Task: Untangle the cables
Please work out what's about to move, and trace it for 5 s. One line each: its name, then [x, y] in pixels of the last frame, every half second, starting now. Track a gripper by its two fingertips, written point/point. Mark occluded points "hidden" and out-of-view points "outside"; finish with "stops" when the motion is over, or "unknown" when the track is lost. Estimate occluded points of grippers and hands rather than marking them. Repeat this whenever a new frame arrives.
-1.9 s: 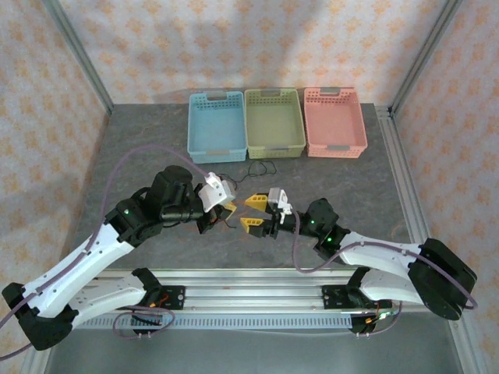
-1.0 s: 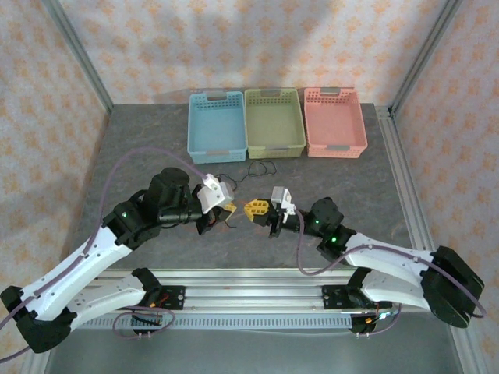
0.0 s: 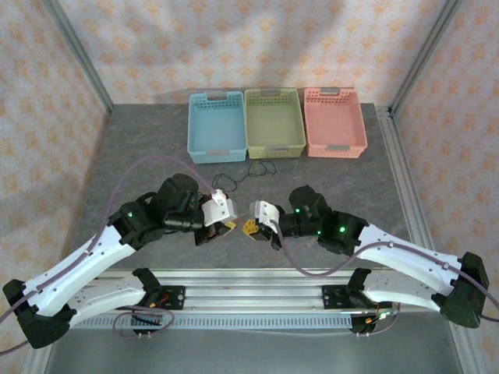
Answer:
red cable: [232, 216] [232, 216] [232, 215] [232, 215] [232, 215] [232, 217] [232, 217] [232, 215] [238, 199] [248, 173] [258, 147]
robot's left gripper: [234, 225]/[234, 225] [231, 222]/[231, 222] [232, 222]/[232, 222] [233, 218]/[233, 218] [234, 218]/[234, 218] [236, 224]/[236, 224] [236, 224]/[236, 224] [235, 223]/[235, 223] [234, 219]/[234, 219] [233, 216]/[235, 222] [177, 167]/[208, 188]
robot's right gripper: [245, 229]/[245, 229] [252, 224]/[253, 220] [247, 228]/[252, 211] [242, 223]/[244, 218] [245, 222]/[245, 222] [245, 223]/[245, 223] [243, 218]/[243, 218] [245, 216]/[245, 216] [243, 223]/[249, 206] [242, 210]/[242, 210] [287, 137]/[287, 137]

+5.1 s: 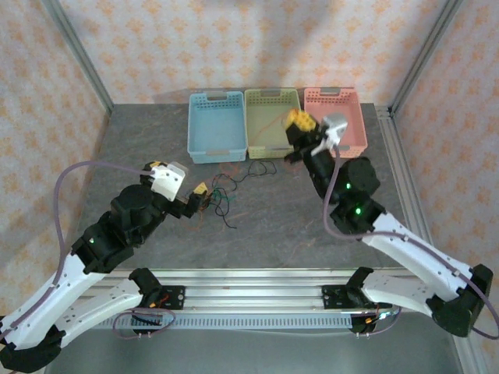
red cable: [260, 142] [288, 55] [280, 49] [270, 80] [261, 115] [260, 122] stops
black cable: [220, 206] [220, 206] [220, 206] [220, 206] [220, 206] [220, 206] [220, 206] [220, 206] [227, 198] [240, 191] [249, 189]
green cable: [214, 199] [214, 199] [214, 199] [214, 199] [214, 199] [214, 199] [214, 199] [213, 199] [222, 201] [237, 203] [244, 207]
tangle of orange, black and green cables: [203, 205] [200, 205] [200, 205] [200, 205] [200, 205] [200, 205] [200, 205] [201, 205] [211, 206] [227, 210] [233, 215]
robot's left gripper: [170, 165]/[202, 183] [153, 161]/[189, 173] [156, 161]/[191, 173] [157, 161]/[192, 173] [160, 168]/[194, 172] [165, 209]/[192, 204] [164, 207]/[191, 201] [165, 208]/[191, 202] [165, 210]/[191, 204] [178, 207]/[200, 202] [213, 196]/[233, 194]
robot's right gripper: [292, 113]/[292, 113] [302, 22]/[302, 22] [281, 47]/[281, 47] [272, 71]/[272, 71] [267, 112]/[282, 113] [233, 184]/[242, 181] [223, 189]/[232, 184] [222, 195]/[229, 192] [229, 192]/[229, 192] [255, 176]/[255, 176] [255, 172]/[255, 172]

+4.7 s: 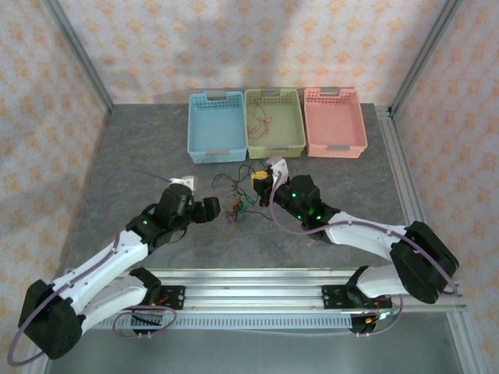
black cable: [246, 189] [251, 188] [257, 187] [264, 181] [265, 179] [283, 159] [271, 137] [251, 115] [226, 100] [214, 115] [221, 122]
green cable: [244, 204] [243, 209] [242, 213] [257, 216] [259, 217] [251, 213] [250, 210] stops
tangle of orange, black and green cables: [234, 212] [233, 217] [232, 222] [244, 224] [245, 223] [242, 220] [241, 218] stops
robot's left gripper: [196, 204]/[216, 202] [224, 196]/[242, 194] [223, 195]/[242, 193] [229, 203]/[251, 205] [238, 192]/[259, 199] [240, 190]/[253, 193] [231, 188]/[245, 191] [196, 186]/[217, 186] [163, 200]/[185, 196] [159, 209]/[182, 205] [169, 209]/[192, 206]
robot's right gripper: [253, 175]/[253, 175] [255, 173]/[255, 173] [271, 169]/[271, 169] [280, 162]/[280, 162] [278, 164]/[278, 164] [293, 152]/[293, 152] [328, 133]/[328, 133] [288, 95]/[288, 95] [242, 67]/[242, 67] [232, 86]/[236, 87] [234, 110]/[247, 110]

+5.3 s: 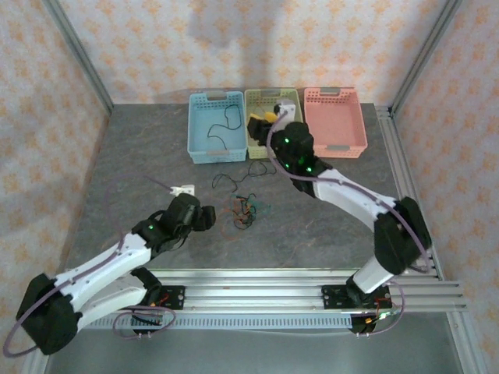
green cable: [251, 206] [251, 206] [251, 208] [251, 208] [251, 208] [251, 208] [252, 208] [253, 207] [255, 207] [250, 198] [255, 193]
tangle of orange, black and green cables: [241, 215] [241, 215] [242, 216] [242, 216] [242, 216] [242, 216] [243, 216] [246, 215] [249, 215] [244, 209] [234, 203]
robot's left gripper: [190, 211]/[210, 210] [218, 193]/[236, 191] [230, 196]/[240, 195] [235, 196]/[235, 196] [235, 194]/[235, 194] [214, 187]/[225, 185] [217, 189]/[231, 187] [227, 197]/[240, 196] [237, 202]/[245, 202] [229, 192]/[229, 192] [195, 183]/[195, 183]
robot's right gripper: [252, 116]/[264, 115] [255, 182]/[266, 181] [247, 193]/[254, 192] [257, 186]/[257, 186] [254, 183]/[264, 180] [244, 190]/[257, 187] [251, 193]/[251, 193] [264, 180]/[264, 180] [264, 180]/[264, 180] [273, 179]/[273, 179] [298, 175]/[298, 175]

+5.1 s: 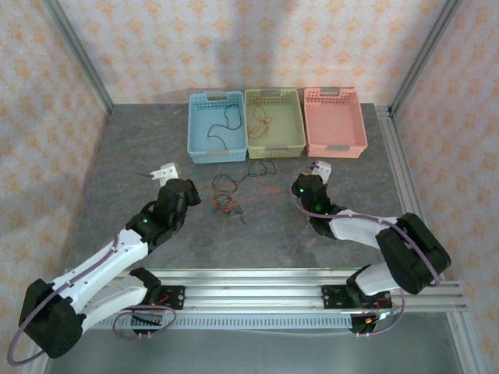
green cable: [257, 193] [261, 193] [263, 192] [269, 194] [272, 195] [269, 194] [264, 186] [265, 181] [270, 183] [291, 146] [302, 127]
tangle of orange, black and green cables: [231, 203] [230, 208] [227, 212] stops
robot's left gripper: [187, 181]/[187, 181] [199, 185]/[202, 185] [193, 177]/[215, 175] [255, 181]/[272, 186] [264, 184]/[272, 187] [256, 182]/[257, 182] [232, 186]/[233, 186] [228, 182]/[228, 182] [222, 182]/[234, 185] [201, 175]/[225, 177] [198, 178]/[223, 180]
robot's right gripper: [304, 175]/[304, 175] [304, 173]/[304, 173] [290, 169]/[290, 169] [283, 169]/[283, 169] [282, 169]/[282, 169] [287, 168]/[287, 168] [302, 168]/[302, 168] [312, 168]/[312, 168] [314, 165]/[314, 165] [339, 125]/[339, 125] [360, 111]/[360, 111]

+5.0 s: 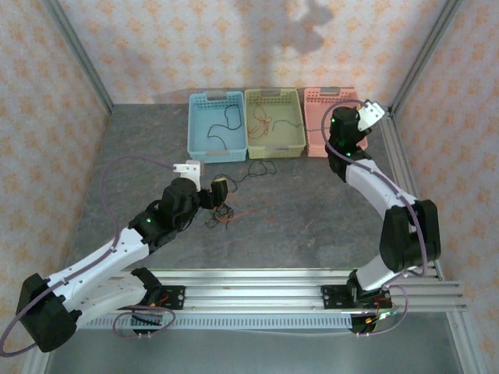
green cable: [302, 127] [312, 128] [321, 129] stops
tangle of orange, black and green cables: [227, 213] [227, 213] [227, 213] [227, 213] [224, 212] [224, 209] [229, 206] [240, 200] [243, 199] stops
robot's left gripper: [198, 178]/[223, 180] [199, 178]/[223, 180] [200, 179]/[224, 181] [193, 179]/[218, 179] [184, 183]/[208, 179] [185, 182]/[209, 178] [186, 182]/[209, 178] [196, 190]/[216, 187] [204, 195]/[223, 192] [209, 199]/[225, 197] [216, 198]/[222, 197]
robot's right gripper: [359, 111]/[359, 111] [385, 100]/[385, 100] [376, 95]/[383, 107] [352, 111]/[362, 119] [249, 173]/[260, 172] [227, 207]/[238, 196] [244, 191]/[244, 191] [264, 180]/[264, 180] [272, 177]/[272, 177] stops

